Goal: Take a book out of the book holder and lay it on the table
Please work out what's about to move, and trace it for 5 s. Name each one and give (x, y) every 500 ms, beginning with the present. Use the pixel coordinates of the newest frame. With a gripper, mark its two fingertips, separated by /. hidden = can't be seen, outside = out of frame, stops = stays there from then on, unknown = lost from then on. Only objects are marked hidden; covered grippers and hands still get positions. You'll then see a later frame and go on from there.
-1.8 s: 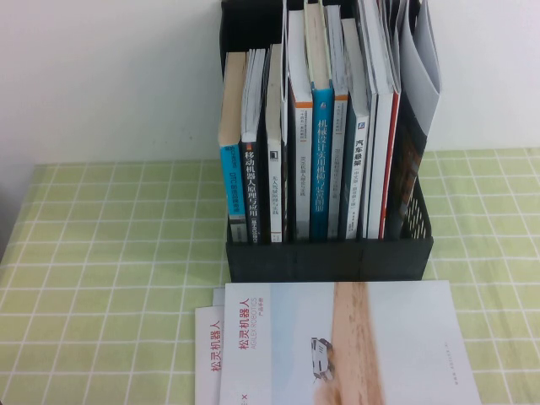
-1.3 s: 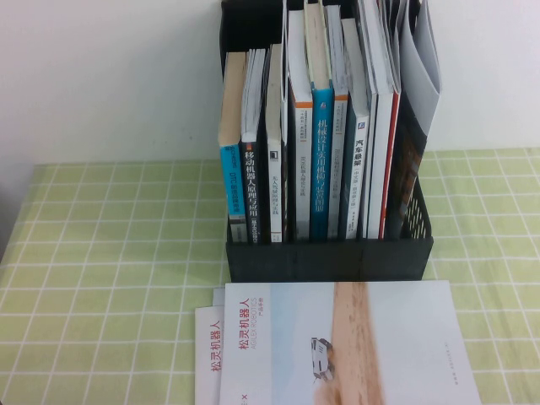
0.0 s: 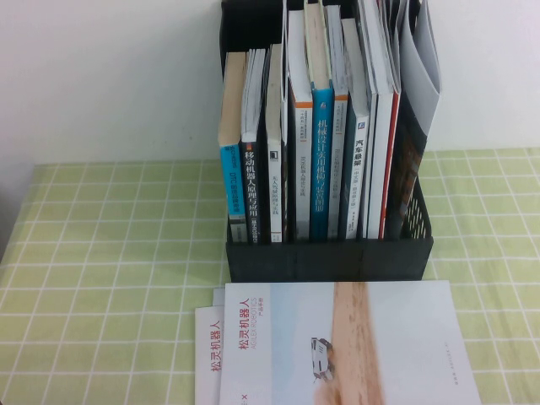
robot's left gripper: outside outside outside outside outside outside outside outside outside outside (27, 109)/(27, 109)

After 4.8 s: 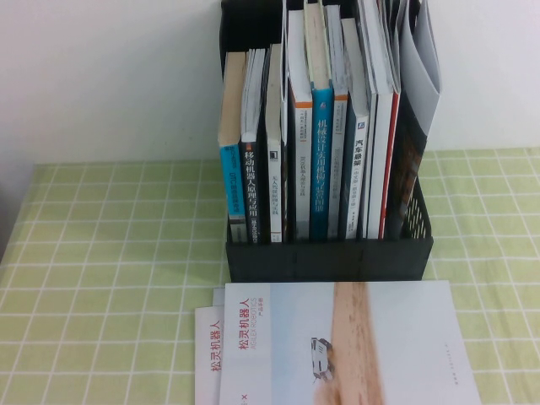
grey robotics brochure: (413, 122) (413, 122) (413, 122) (415, 123) (421, 127) (435, 117) (468, 30) (329, 59) (329, 314) (331, 322) (322, 342)
robot's left gripper: outside (185, 85)/(185, 85) (386, 76)/(386, 76) (428, 104)/(428, 105) (420, 110)/(420, 110) (414, 98)/(414, 99) outside (41, 166)/(41, 166) outside outside outside
robot's right gripper: outside outside (528, 151)/(529, 151) (441, 155)/(465, 144) (402, 153)/(423, 145) (412, 128)/(413, 128) outside outside (319, 309)/(319, 305) (312, 330)/(313, 328) (297, 368)/(302, 353)

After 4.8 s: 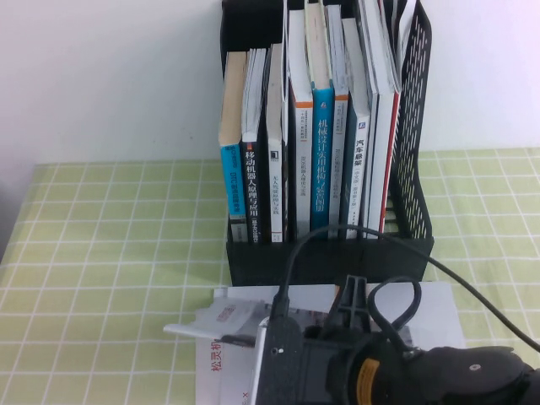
grey robotics brochure: (310, 337) (339, 348) (359, 353) stops
robot's right gripper: (290, 348)/(290, 345) (329, 400)/(345, 351) outside/(326, 358) (453, 253)/(453, 253) outside outside stops

